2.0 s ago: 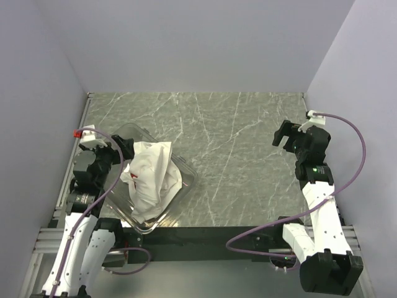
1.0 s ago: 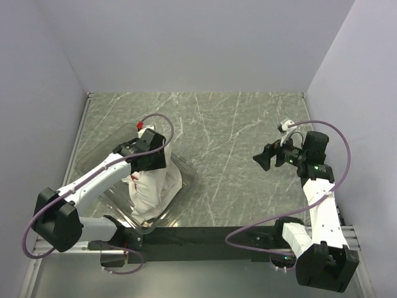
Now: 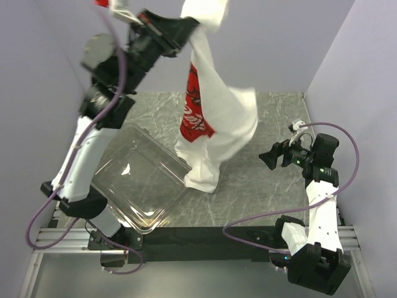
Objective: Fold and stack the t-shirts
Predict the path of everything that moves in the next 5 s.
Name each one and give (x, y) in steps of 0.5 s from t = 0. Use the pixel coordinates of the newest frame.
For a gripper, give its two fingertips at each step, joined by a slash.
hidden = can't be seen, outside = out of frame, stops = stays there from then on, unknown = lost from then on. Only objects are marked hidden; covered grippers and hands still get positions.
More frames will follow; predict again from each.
white t-shirt with red Coca-Cola print: (214, 113) (210, 134) (211, 135) (208, 130) (207, 128) (213, 126) (230, 119) (244, 105) (232, 123) (224, 156) (222, 157)
robot's left gripper: (198, 19)/(198, 19) (216, 68)/(216, 68) (226, 72)/(226, 72) (217, 62)/(217, 62) (216, 61)/(216, 61) (212, 61)/(212, 61) (194, 59)/(194, 59) (166, 33)/(166, 33) (180, 32)/(180, 32) (253, 97)/(253, 97) (265, 98)/(265, 98)
robot's right gripper: (260, 154)/(275, 146) (259, 157)/(272, 148) (231, 160)/(240, 154) (222, 150)/(230, 150) (218, 147)/(222, 151) (229, 142)/(229, 142) (290, 95)/(290, 95) (369, 64)/(369, 64) (348, 83)/(348, 83) (274, 140)/(274, 140) (251, 157)/(257, 152)

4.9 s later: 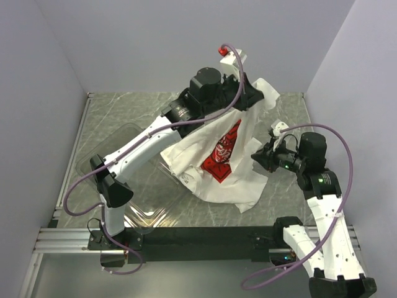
white t-shirt with red Coca-Cola print: (222, 155) (223, 172) (225, 172) (225, 172) (228, 173) (232, 174) stops
clear plastic bin: (137, 177) (137, 177) (137, 177) (137, 177) (137, 177) (137, 177) (137, 177) (137, 177) (134, 172) (115, 145) (105, 122)
robot's left gripper: (264, 96)/(264, 96) (228, 125)/(245, 129) (169, 164)/(186, 160) (168, 169)/(180, 160) (186, 154)/(186, 154) (235, 155)/(235, 155) (200, 147)/(218, 146) (155, 160)/(167, 146) (161, 149)/(164, 146) (148, 137)/(150, 137) (140, 120)/(142, 121)
robot's right gripper: (251, 155)/(253, 153) (260, 164)/(275, 154) (255, 166)/(268, 157) stops

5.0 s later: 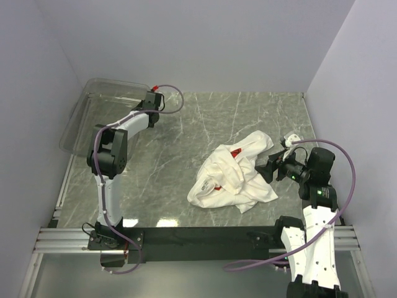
white t-shirt with red Coca-Cola print: (233, 174) (233, 174) (233, 174) (233, 174) (233, 174) (233, 174) (232, 174) (226, 173) (216, 171) (217, 170) (227, 171)
robot's left gripper: (139, 119)/(141, 120) (127, 116)/(139, 119) (153, 112)/(173, 116) (198, 164)/(211, 170) (203, 164)/(215, 169) (207, 162)/(216, 167) (211, 165)/(212, 165) (197, 160)/(197, 160) (184, 156)/(184, 156) (175, 155)/(175, 155) (173, 153)/(173, 153)
robot's right gripper: (255, 166)/(268, 157) (256, 166)/(268, 157) (257, 165)/(269, 156) (255, 169)/(265, 161) (254, 169)/(264, 161) (254, 168)/(264, 161) (255, 169)/(265, 161) (255, 166)/(264, 159) (241, 166)/(249, 158) (241, 155)/(241, 155) (284, 156)/(284, 156)

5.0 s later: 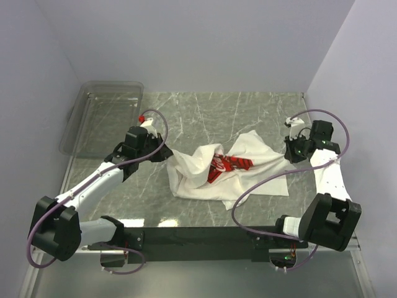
white t-shirt with red Coca-Cola print: (228, 171) (228, 176) (227, 180) (226, 180) (224, 179) (222, 179) (220, 179) stops
robot's left gripper: (172, 153)/(173, 153) (168, 157)/(168, 157) (154, 167)/(165, 163) (140, 157)/(156, 153) (132, 163)/(147, 160) (135, 164)/(150, 161) (151, 164)/(166, 161) (173, 165)/(185, 163) (181, 157)/(182, 157) (191, 120)/(200, 115) (181, 136)/(192, 136)
robot's right gripper: (284, 156)/(284, 156) (281, 187)/(281, 187) (272, 185)/(279, 173) (215, 197)/(214, 182) (192, 183)/(193, 182) (177, 146)/(181, 141) (203, 148)/(211, 139) (228, 169)/(234, 159) (235, 165)/(242, 155) (240, 164)/(246, 155) (241, 166)/(247, 157)

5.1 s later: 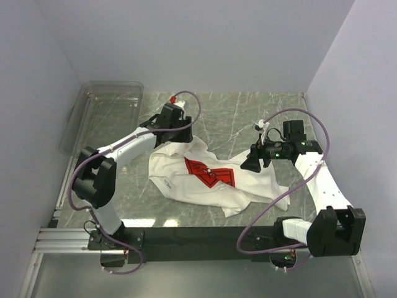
white t-shirt with red Coca-Cola print: (218, 178) (218, 177) (218, 176) (218, 175) (217, 174) (217, 167) (212, 167) (206, 172) (205, 173) (205, 173) (206, 167)
robot's left gripper: (182, 138)/(192, 139) (188, 145)/(189, 145) (190, 135)/(190, 135) (188, 132)/(188, 132) (187, 123)/(187, 123) (170, 111)/(170, 111) (155, 108)/(155, 108) (159, 116)/(159, 116) (160, 129)/(160, 129) (160, 130)/(160, 130) (154, 125)/(154, 125)
robot's right gripper: (241, 166)/(247, 157) (242, 165)/(248, 157) (265, 154)/(277, 153) (265, 148)/(275, 148) (264, 152)/(266, 152) (279, 135)/(279, 135) (290, 136)/(290, 136) (260, 148)/(266, 146) (236, 140)/(243, 137) (234, 143)/(240, 141) (247, 133)/(247, 133)

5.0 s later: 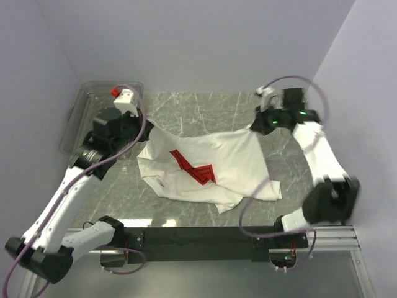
white t-shirt with red Coca-Cola print: (207, 167) (200, 140) (215, 172) (216, 176) (216, 175) (217, 165) (218, 161) stops
robot's left gripper: (153, 124)/(153, 124) (88, 97)/(88, 97) (91, 75)/(91, 75) (179, 103)/(179, 103) (184, 105)/(184, 105) (180, 94)/(180, 94) (175, 85)/(184, 86) (162, 93)/(180, 92) (153, 180)/(168, 174) (158, 210)/(170, 202) (167, 214)/(174, 208)
robot's right gripper: (251, 129)/(251, 129) (343, 100)/(343, 100) (373, 88)/(373, 88) (291, 123)/(291, 123) (283, 118)/(283, 118) (284, 105)/(284, 105) (279, 93)/(286, 93) (276, 142)/(288, 134) (273, 191)/(282, 180) (274, 191)/(283, 180) (273, 186)/(277, 182)

